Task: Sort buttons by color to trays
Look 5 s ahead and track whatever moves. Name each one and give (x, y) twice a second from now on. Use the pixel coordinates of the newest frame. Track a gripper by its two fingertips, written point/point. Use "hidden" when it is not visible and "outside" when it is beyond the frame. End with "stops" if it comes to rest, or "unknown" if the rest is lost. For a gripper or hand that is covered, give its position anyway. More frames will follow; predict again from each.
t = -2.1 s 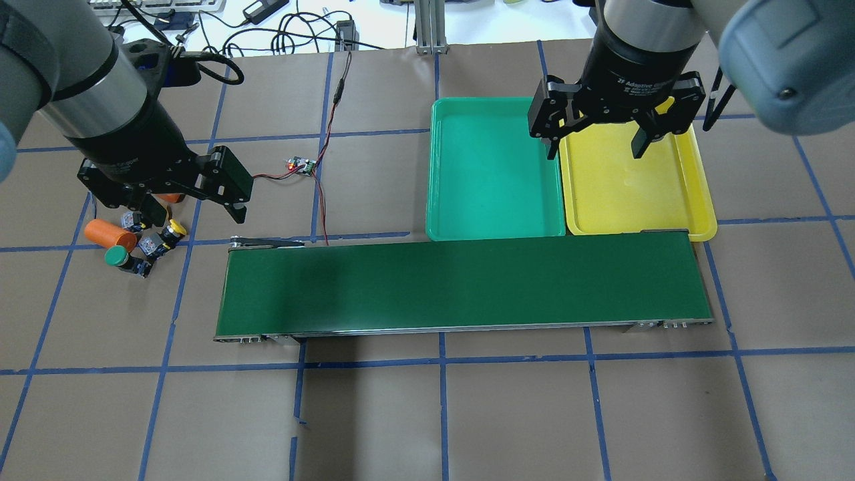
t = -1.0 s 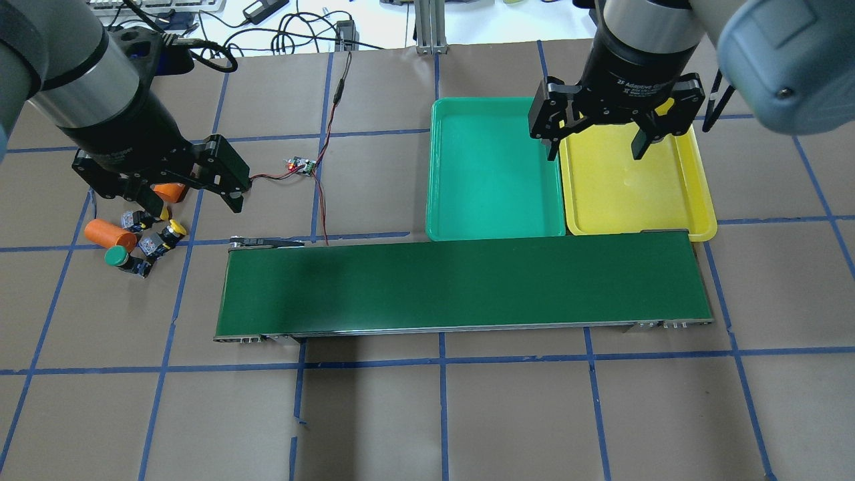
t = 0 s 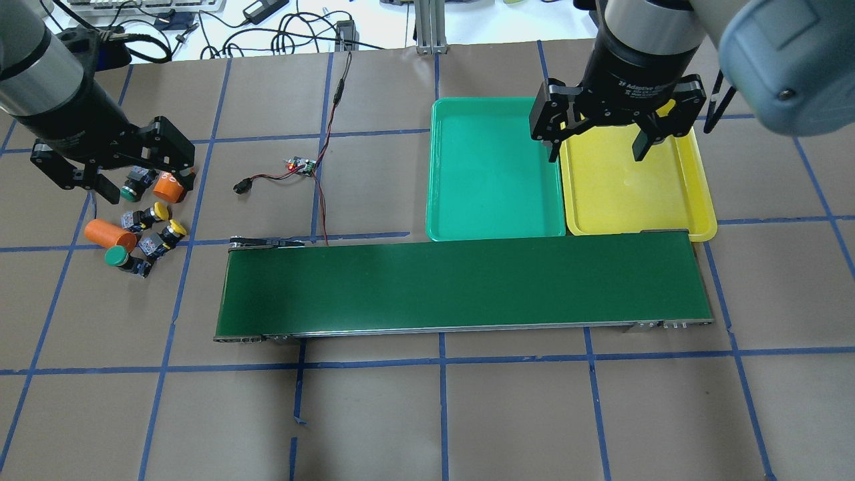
orange cylinder with white 4680 print: (174, 183) (174, 183) (174, 183) (174, 183) (174, 183) (174, 183) (176, 180) (188, 163) (213, 191) (232, 230) (246, 263)
robot's left gripper: (122, 198)/(189, 186) (119, 175)/(177, 167) (126, 162)/(175, 161) (142, 159)/(187, 162) (155, 164)/(195, 170) (156, 173)/(194, 178) (165, 174)/(186, 177) (174, 157)/(196, 162) (214, 194)/(236, 203) (232, 231)/(250, 245) (245, 259)/(260, 275)

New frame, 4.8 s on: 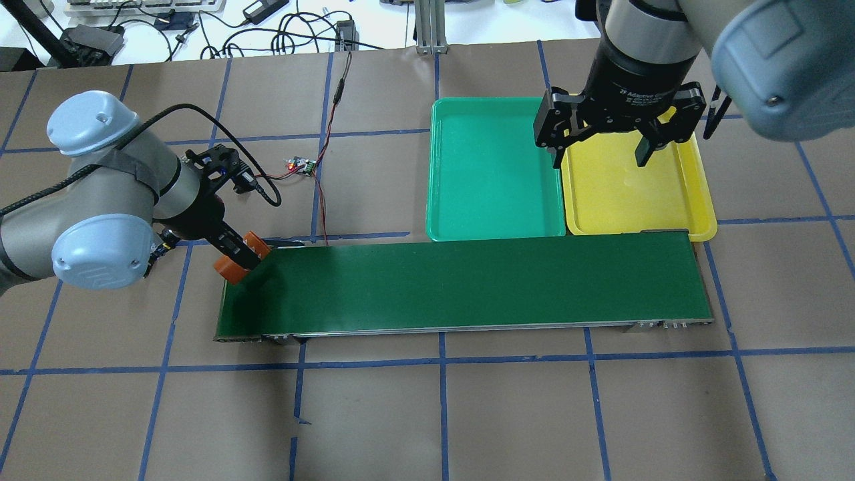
orange cylinder with white 4680 print: (242, 258) (255, 272) (267, 280) (281, 286) (295, 291) (305, 292) (316, 290) (325, 289) (335, 289) (345, 288) (354, 286)
robot's left gripper: (240, 253)/(256, 269) (252, 264)/(265, 282) (250, 258)/(270, 286) (208, 206)/(243, 233) (99, 180)/(144, 193) (68, 193)/(112, 201) (86, 201)/(125, 213) (94, 209)/(131, 221) (86, 214)/(123, 228) (89, 217)/(125, 231) (92, 222)/(128, 236)

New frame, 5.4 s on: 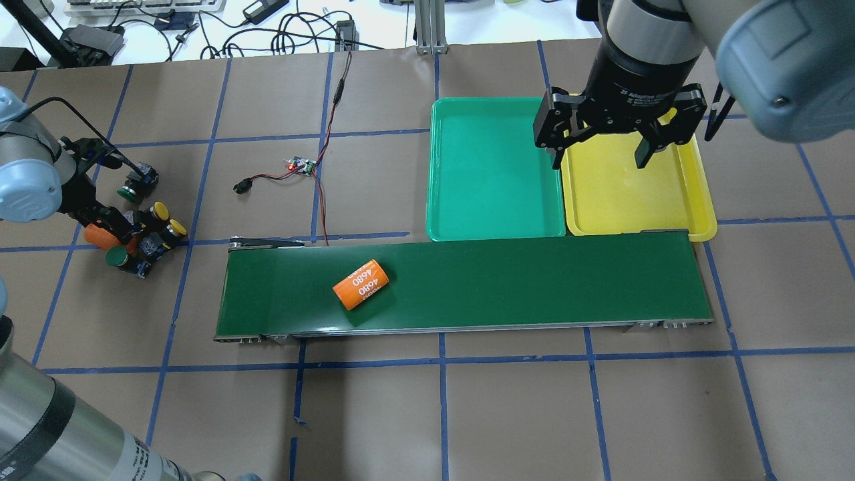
orange cylinder with white 4680 print: (361, 285) (370, 282) (381, 282) (390, 281) (402, 281) (413, 280) (424, 279) (435, 279) (445, 279) (454, 278) (465, 278)
plain orange cylinder: (111, 239) (94, 217) (142, 187) (228, 228) (251, 269) (265, 283) (277, 289) (288, 286) (298, 285) (308, 285) (319, 284)
robot's left gripper: (90, 226)/(124, 240) (76, 206)/(111, 220) (120, 179)/(164, 182) (215, 235)/(261, 232) (230, 268)/(276, 266) (229, 277)/(279, 274) (177, 231)/(231, 226) (89, 228)/(136, 229) (97, 247)/(136, 256) (104, 252)/(142, 260) (118, 255)/(134, 258)

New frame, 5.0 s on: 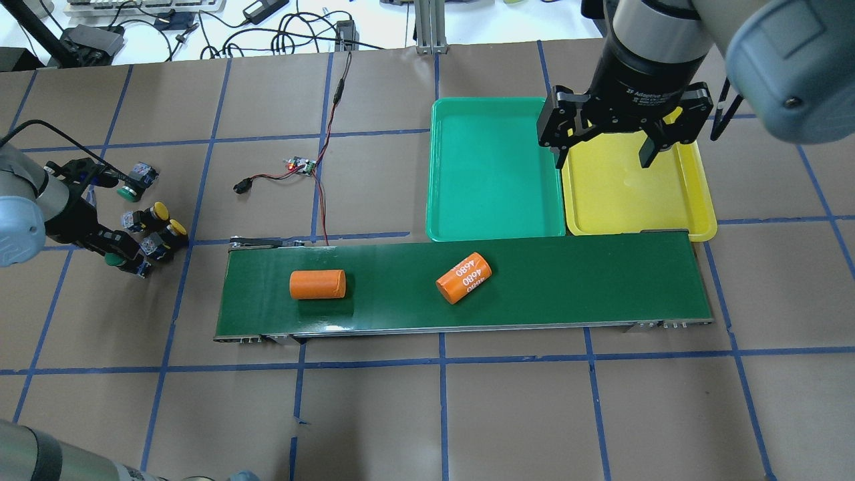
orange cylinder with white 4680 print: (464, 278) (481, 277) (490, 277) (503, 276) (516, 275) (527, 274) (539, 274) (547, 274) (561, 273) (574, 272) (584, 271)
plain orange cylinder: (318, 285) (334, 283) (343, 283) (357, 283) (370, 283) (381, 282) (392, 282) (401, 282) (413, 281) (425, 280) (436, 279)
green push button: (127, 261) (130, 237) (168, 229) (223, 249) (249, 262) (259, 268) (269, 270) (279, 270) (292, 269) (304, 269) (314, 269)
robot's left gripper: (119, 256)/(134, 259) (120, 235)/(137, 237) (174, 228)/(194, 229) (224, 251)/(245, 250) (239, 266)/(261, 265) (216, 251)/(269, 249) (154, 192)/(208, 190) (106, 165)/(152, 169) (99, 153)/(138, 164) (110, 171)/(145, 180) (124, 181)/(145, 186)

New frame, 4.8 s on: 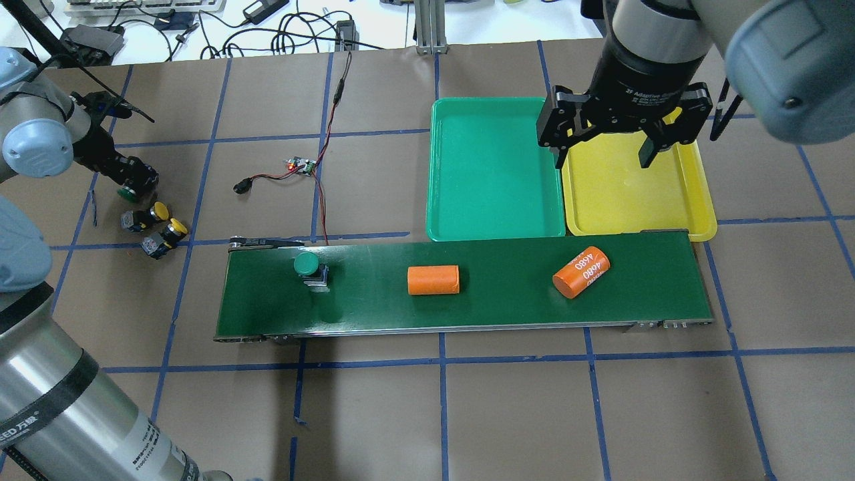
orange cylinder with white 4680 print: (581, 271) (591, 271) (599, 270) (610, 269) (621, 269) (632, 269) (644, 269) (657, 268) (669, 267) (681, 266) (695, 266)
plain orange cylinder: (433, 279) (444, 279) (452, 279) (463, 279) (474, 278) (485, 277) (497, 277) (509, 276) (521, 276) (533, 275) (545, 275)
green push button: (311, 269) (321, 269) (329, 269) (340, 268) (351, 267) (362, 267) (374, 266) (386, 265) (398, 265) (410, 265) (421, 265)
green push button: (138, 182) (135, 173) (152, 166) (192, 208) (232, 250) (257, 270) (273, 274) (284, 273) (296, 273) (307, 273) (318, 272)
robot's left gripper: (119, 179)/(150, 187) (121, 173)/(138, 177) (163, 182)/(183, 182) (215, 248)/(237, 246) (237, 278)/(259, 275) (229, 268)/(275, 260) (165, 195)/(214, 194) (89, 182)/(129, 194) (95, 183)/(122, 204) (118, 201)/(137, 223) (128, 210)/(143, 227)

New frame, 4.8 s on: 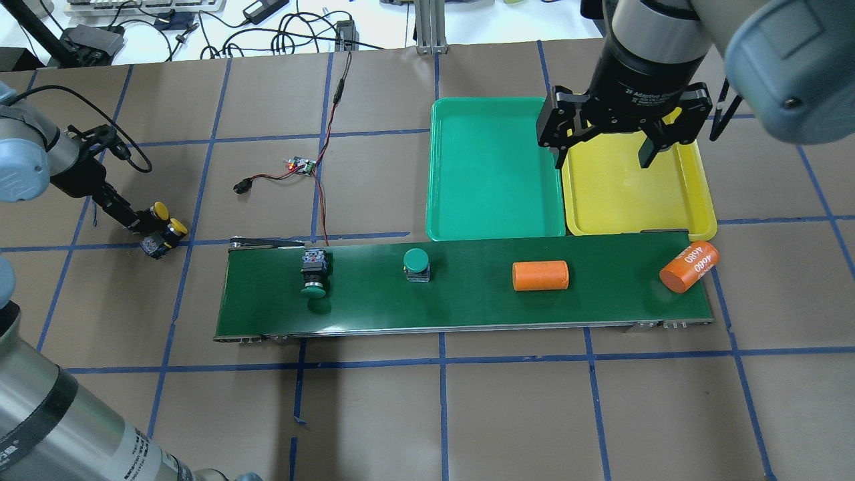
orange cylinder with white 4680 print: (689, 266) (706, 267) (756, 268) (757, 247) (757, 236) stops
plain orange cylinder: (541, 275) (552, 275) (563, 274) (574, 274) (587, 274) (598, 273) (610, 272) (621, 271) (633, 271) (642, 271) (652, 270)
green push button: (417, 265) (429, 265) (440, 263) (451, 263) (462, 263) (474, 262) (486, 262) (497, 261) (509, 261) (518, 260) (529, 259)
green push button: (314, 273) (326, 271) (336, 271) (347, 271) (358, 271) (369, 270) (380, 270) (391, 270) (402, 269) (411, 269) (421, 269)
yellow push button: (144, 216) (141, 206) (150, 185) (195, 209) (225, 262) (240, 279) (253, 287) (265, 287) (277, 287) (285, 287) (295, 286)
robot's left gripper: (126, 208)/(142, 227) (129, 209)/(139, 220) (136, 189)/(154, 194) (182, 221)/(206, 217) (212, 275)/(237, 267) (226, 295)/(252, 283) (197, 264)/(247, 243) (131, 206)/(184, 203) (107, 212)/(145, 227) (133, 231)/(162, 250) (145, 238)/(168, 253)
robot's right gripper: (561, 161)/(638, 161) (561, 161)/(638, 161) (561, 161)/(639, 161) (561, 161)/(639, 161) (561, 161)/(639, 161) (561, 161)/(639, 161) (561, 161)/(638, 161) (563, 160)/(640, 160) (563, 169)/(637, 169) (540, 216)/(602, 216) (522, 237)/(579, 235)

